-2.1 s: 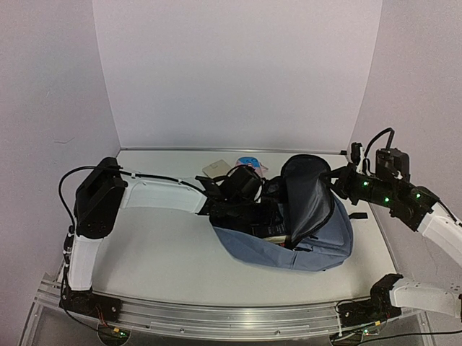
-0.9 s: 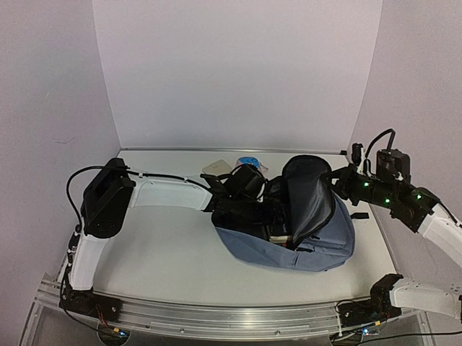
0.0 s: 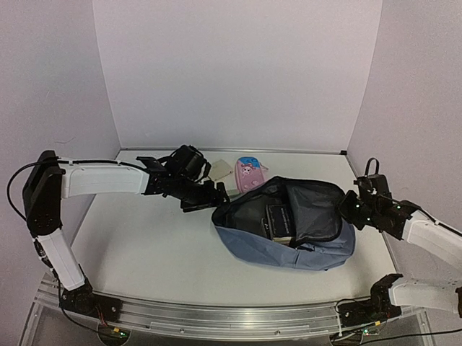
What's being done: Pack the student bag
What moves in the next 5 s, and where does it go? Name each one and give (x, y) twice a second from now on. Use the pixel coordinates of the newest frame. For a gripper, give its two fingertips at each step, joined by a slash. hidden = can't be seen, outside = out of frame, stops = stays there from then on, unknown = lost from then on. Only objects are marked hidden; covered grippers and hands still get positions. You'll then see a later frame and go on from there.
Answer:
blue-grey backpack: (287, 224) (287, 226) (288, 228) (292, 232) (295, 235) stops
pink and blue pencil case: (250, 177) (250, 177) (250, 177) (250, 177) (250, 177) (250, 177) (249, 177) (244, 178) (237, 175) (235, 153) (238, 144)
small beige wallet: (217, 170) (217, 170) (217, 170) (217, 170) (217, 170) (217, 170) (217, 170) (213, 170) (207, 170) stops
black book: (290, 221) (291, 222) (291, 224) (295, 227) (298, 230) stops
robot's left gripper: (204, 206)/(229, 202) (214, 218)/(228, 215) (230, 225)/(230, 225) (239, 248)/(248, 248) (193, 207)/(215, 199) (147, 170)/(167, 160) (135, 178)/(155, 170) (140, 182)/(159, 174) (143, 184)/(161, 175) (143, 183)/(159, 171) (157, 185)/(170, 175)
robot's right gripper: (340, 206)/(340, 206) (335, 193)/(353, 212) (327, 165)/(345, 180) (302, 170)/(321, 178) (268, 172)/(289, 175) (263, 171)/(277, 175) (258, 180)/(268, 183) (252, 179)/(260, 183) (249, 180)/(251, 181) (248, 155)/(249, 157) (254, 145)/(256, 147)

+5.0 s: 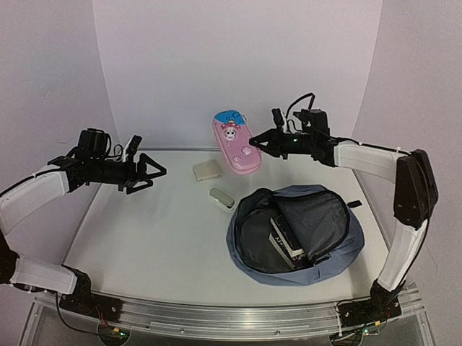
pink and blue pencil case: (237, 142) (237, 205) (231, 216) (225, 219) (217, 217) (204, 197) (197, 197) (197, 196) (213, 197) (235, 200) (257, 203)
robot's left gripper: (153, 183)/(166, 172) (184, 193)/(193, 184) (193, 202)/(201, 193) (199, 206)/(202, 199) (201, 206)/(202, 204) (187, 187)/(190, 185) (178, 187)/(181, 183) (178, 188)/(182, 184) (178, 190)/(182, 186) (203, 188)/(207, 184) (238, 200)/(242, 195)
robot's right gripper: (252, 143)/(254, 144) (255, 199)/(257, 200) (250, 213)/(252, 213) (242, 214)/(243, 214) (237, 210)/(240, 209) (269, 160)/(295, 162) (334, 179)/(357, 191) (335, 194)/(355, 207) (330, 209)/(334, 212) (335, 177)/(335, 178) (334, 176)/(334, 176)

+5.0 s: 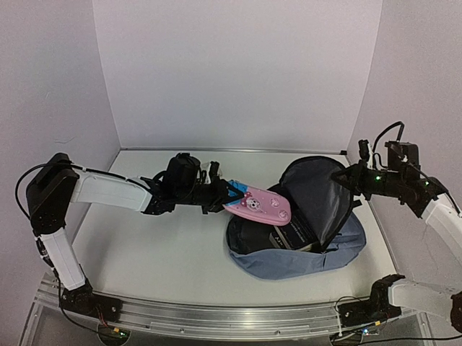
pink and blue pencil case: (256, 203) (269, 198) (277, 198) (282, 201) (289, 204) (302, 202) (313, 201) (310, 201) (307, 202) hidden hidden
robot's left gripper: (238, 200)/(242, 195) (252, 199)/(257, 194) (250, 203)/(266, 195) (237, 204)/(258, 201) (251, 208)/(270, 204) (271, 207)/(289, 203) (280, 207)/(298, 202) (245, 193)/(267, 187) (205, 203)/(227, 194) (201, 205)/(223, 195) (213, 217)/(233, 206)
robot's right gripper: (334, 176)/(334, 176) (334, 174)/(334, 174) (334, 172)/(334, 172) (334, 173)/(334, 173) (334, 172)/(334, 173) (332, 173)/(332, 173) (331, 172)/(331, 172) (330, 172)/(330, 173) (296, 186)/(296, 186) (250, 211)/(256, 211) (215, 201)/(237, 201)

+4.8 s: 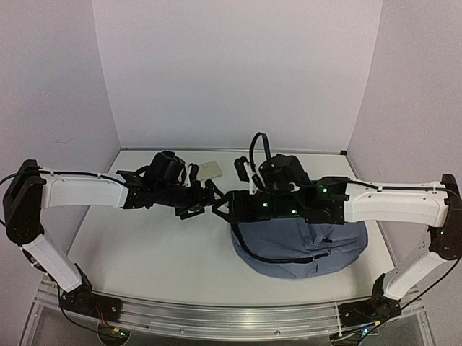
blue-grey backpack: (298, 231) (298, 231) (298, 231) (283, 227) (262, 226) stops
pale green glasses case: (222, 198) (222, 198) (222, 198) (217, 195) (207, 191) stops
robot's left gripper: (204, 210)/(225, 199) (220, 235)/(241, 225) (242, 236)/(243, 235) (217, 217)/(217, 217) (198, 213)/(199, 213) (199, 213)/(199, 213) (199, 213)/(199, 213) (199, 214)/(199, 213) (200, 215)/(200, 215) stops
robot's right gripper: (215, 208)/(233, 208) (236, 185)/(261, 187) (255, 185)/(278, 187) (238, 219)/(257, 214) (241, 257)/(252, 251) (257, 259)/(273, 253) (262, 261)/(272, 256) (267, 262)/(268, 262) (249, 260)/(249, 260) (224, 257)/(224, 257) (203, 251)/(203, 251)

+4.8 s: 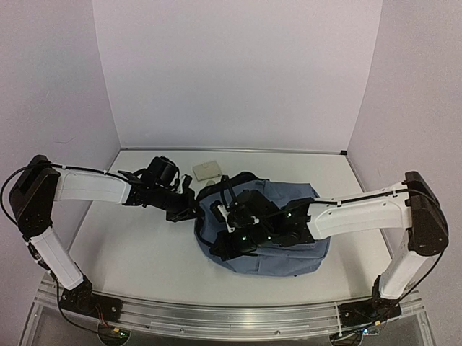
robot's left gripper: (203, 215)/(204, 214) (194, 217)/(202, 213) (195, 227)/(214, 227) (192, 249)/(211, 253) (197, 256)/(205, 257) (204, 254)/(204, 254) (199, 248)/(199, 248) (198, 244)/(198, 244) (197, 240)/(197, 240) (199, 235)/(199, 235) (200, 234)/(200, 234)
robot's right gripper: (212, 252)/(212, 252) (191, 249)/(198, 247) (218, 206)/(233, 205) (250, 196)/(265, 197) (250, 200)/(265, 200) (243, 211)/(259, 207) (224, 253)/(238, 241) (213, 258)/(222, 249) (217, 250)/(219, 249) (215, 252)/(222, 247) (211, 250)/(223, 239)

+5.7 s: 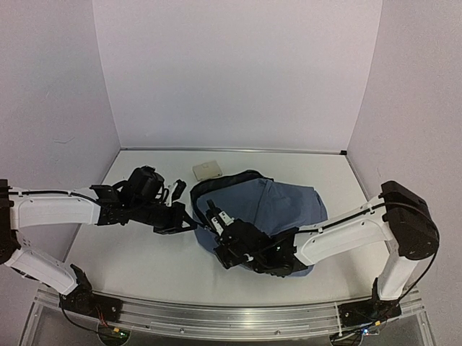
blue-grey backpack: (259, 223) (260, 223) (260, 225) (259, 229) (259, 230) (259, 230) (259, 232) (258, 237) (258, 240) (258, 243) (258, 244)
robot's left gripper: (195, 226)/(195, 226) (190, 209)/(190, 209) (185, 203)/(185, 203) (198, 211)/(198, 211) (199, 213)/(199, 213) (197, 212)/(197, 212) (193, 212)/(193, 212) (193, 215)/(193, 215) (189, 218)/(189, 218) (180, 225)/(181, 225) (189, 226)/(189, 226)
robot's right gripper: (218, 238)/(219, 237) (223, 240)/(224, 239) (226, 247)/(228, 247) (220, 251)/(237, 243) (193, 240)/(210, 233) (199, 235)/(200, 235) (199, 246)/(199, 245) (200, 259)/(200, 259) (206, 266)/(207, 266) (196, 291)/(211, 279) (216, 225)/(241, 221)

